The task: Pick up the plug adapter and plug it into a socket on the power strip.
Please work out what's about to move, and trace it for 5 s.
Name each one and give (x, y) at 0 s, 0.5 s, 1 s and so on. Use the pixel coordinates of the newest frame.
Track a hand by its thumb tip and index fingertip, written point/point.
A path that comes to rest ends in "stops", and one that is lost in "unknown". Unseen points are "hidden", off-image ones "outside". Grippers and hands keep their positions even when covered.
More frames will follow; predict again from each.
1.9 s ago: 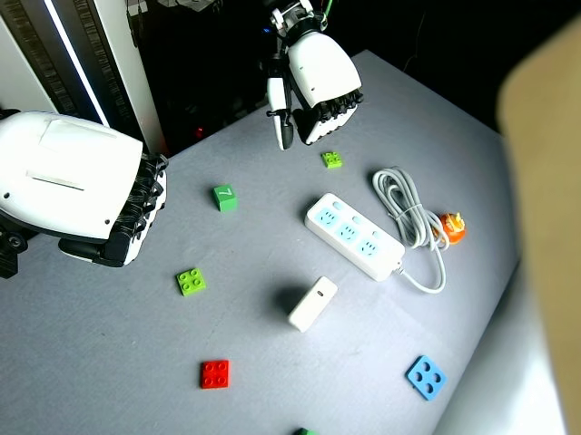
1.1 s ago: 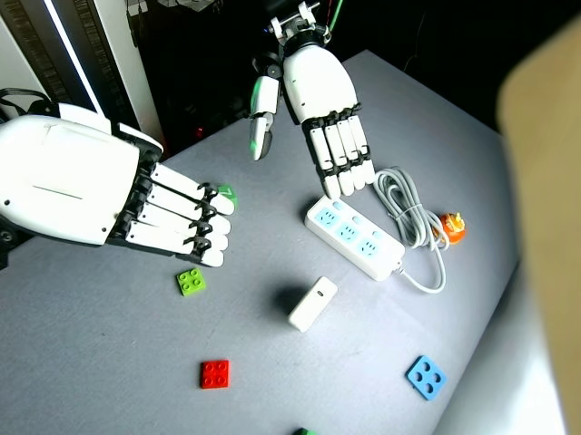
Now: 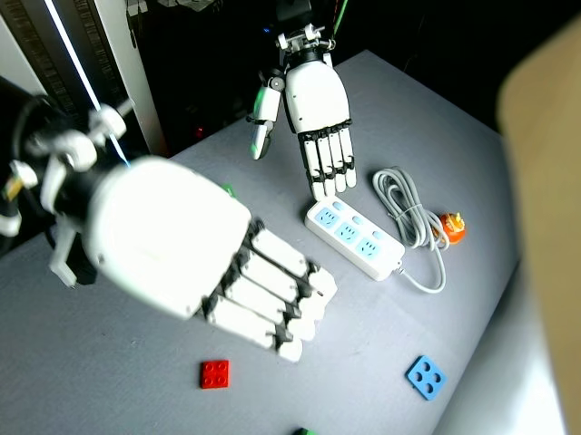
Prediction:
left robot hand: (231, 227)/(333, 286) (279, 258)/(363, 310) (307, 279)/(377, 322) (303, 284)/(372, 318) (302, 288)/(371, 321) (305, 290)/(375, 324) (306, 292)/(376, 324) (306, 293)/(366, 321) (306, 294)/(349, 316) (308, 296)/(331, 308) (313, 302)/(336, 314)
right robot hand: (256, 158)/(320, 199) (250, 164)/(312, 205) (246, 170)/(308, 211) (249, 175)/(310, 216) (250, 178)/(311, 217) stops

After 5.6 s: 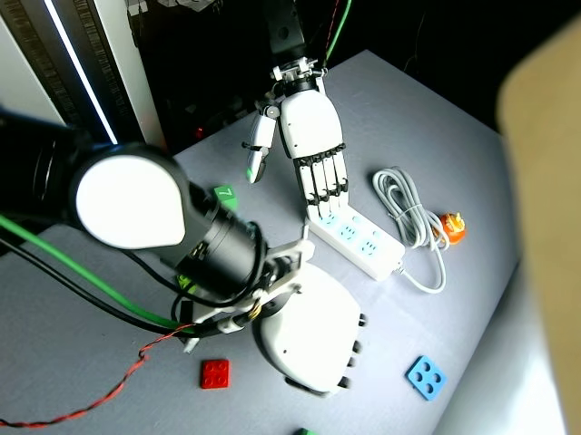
white plug adapter: hidden (353, 286) (388, 251) (388, 241) (381, 235) (379, 242) (377, 241) (377, 240) (378, 238) (377, 242) (376, 245)
left robot hand: (320, 309)/(343, 322) (341, 276)/(371, 292) (369, 247)/(400, 259) (370, 237)/(399, 251) (366, 230)/(394, 246) (363, 237)/(390, 253) (362, 237)/(389, 252) (362, 236)/(389, 251) (363, 235)/(391, 250) (361, 239)/(389, 252) (360, 240)/(389, 255)

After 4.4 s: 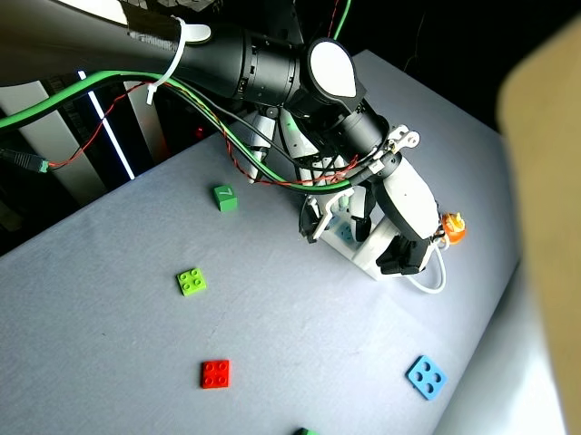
left robot hand: (361, 238)/(389, 252) (361, 240)/(389, 254) (359, 241)/(387, 256) (358, 241)/(387, 257) (358, 235)/(391, 259) (359, 222)/(412, 253) (364, 214)/(434, 243) (318, 203)/(380, 237) (260, 191)/(307, 233) (214, 181)/(242, 227) (211, 182)/(213, 214)
right robot hand: (252, 182)/(314, 220) (252, 182)/(314, 220) (251, 182)/(314, 220) (251, 182)/(314, 220) (251, 182)/(314, 220) (252, 182)/(314, 220) (254, 180)/(314, 217) (270, 175)/(325, 205) (289, 169)/(339, 191) (308, 162)/(351, 173) (319, 148)/(349, 149)

